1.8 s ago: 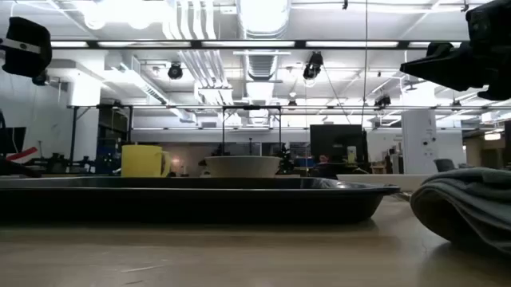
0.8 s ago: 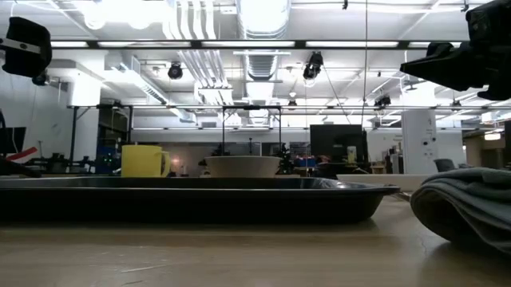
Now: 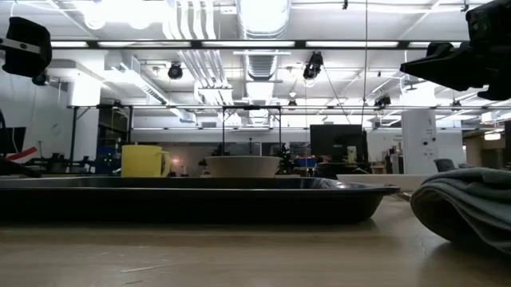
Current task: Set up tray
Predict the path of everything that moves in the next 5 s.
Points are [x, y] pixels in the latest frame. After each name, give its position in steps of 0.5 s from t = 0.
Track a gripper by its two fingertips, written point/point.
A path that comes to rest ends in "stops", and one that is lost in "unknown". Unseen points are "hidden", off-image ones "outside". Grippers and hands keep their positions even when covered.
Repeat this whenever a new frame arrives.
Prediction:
robot's left gripper: outside outside outside outside outside outside outside [54, 18]/[39, 12] [99, 49]/[94, 45] [123, 62]/[123, 60] [139, 66]/[141, 66]

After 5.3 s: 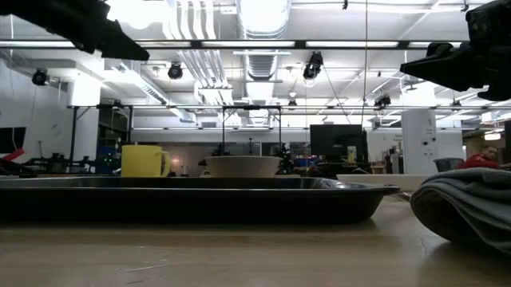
yellow mug: [144, 163] [144, 163] [144, 163] [144, 163] [144, 163] [143, 163] [140, 163] [139, 157] [140, 150] [139, 144] [129, 149]
robot's left gripper: [143, 62]/[145, 61] [140, 89]/[144, 89] [145, 119]/[148, 118] [144, 141]/[148, 142] [144, 146]/[147, 147] [142, 147]/[144, 148] [142, 148]/[142, 148] [141, 144]/[141, 144] [147, 128]/[147, 128] [142, 120]/[142, 120] [135, 119]/[135, 119]

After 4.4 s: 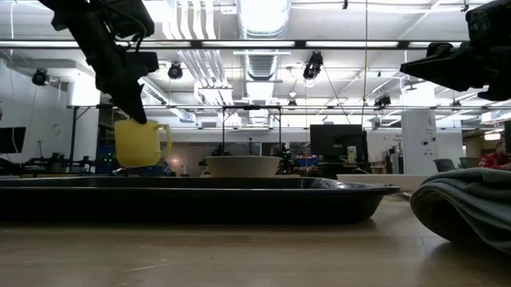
yellow mug: [141, 143] [131, 148] [121, 153] [110, 159] [108, 161] stops
robot's left gripper: [141, 121]/[141, 121] [138, 118]/[138, 118] [125, 128]/[125, 128] [115, 134]/[115, 134] [113, 136]/[113, 136] [113, 137]/[113, 136] [112, 138]/[112, 137] [110, 138]/[110, 138] [106, 140]/[106, 139] [105, 140]/[105, 139] [118, 124]/[120, 120]

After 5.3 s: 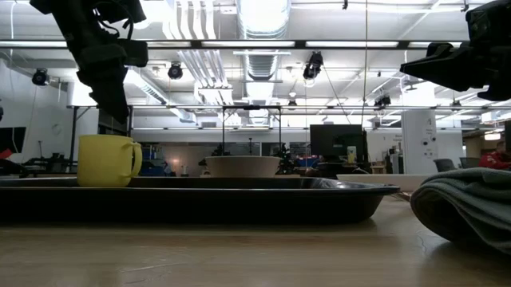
robot's left gripper: [121, 121]/[123, 116] [142, 93]/[134, 71] [50, 5]/outside outside outside outside outside outside outside outside outside

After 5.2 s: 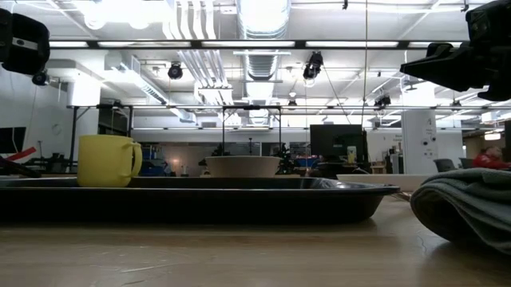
robot's right gripper: [402, 72]/[399, 71] [402, 72]/[399, 71] [402, 72]/[399, 71] [402, 48]/[399, 47] outside outside outside outside [337, 1]/[338, 4] [331, 36]/[332, 38] [338, 71]/[338, 70]

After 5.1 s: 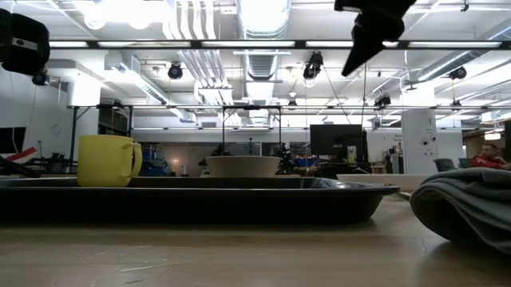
robot's right gripper: [344, 76]/[344, 76] [368, 106]/[368, 104] [390, 132]/[391, 132] [397, 150]/[397, 150] [395, 161]/[396, 160] [398, 171]/[399, 171] [395, 171]/[395, 170] [400, 193]/[401, 192] [396, 187]/[397, 186] [394, 192]/[395, 190] [394, 193]/[394, 193]

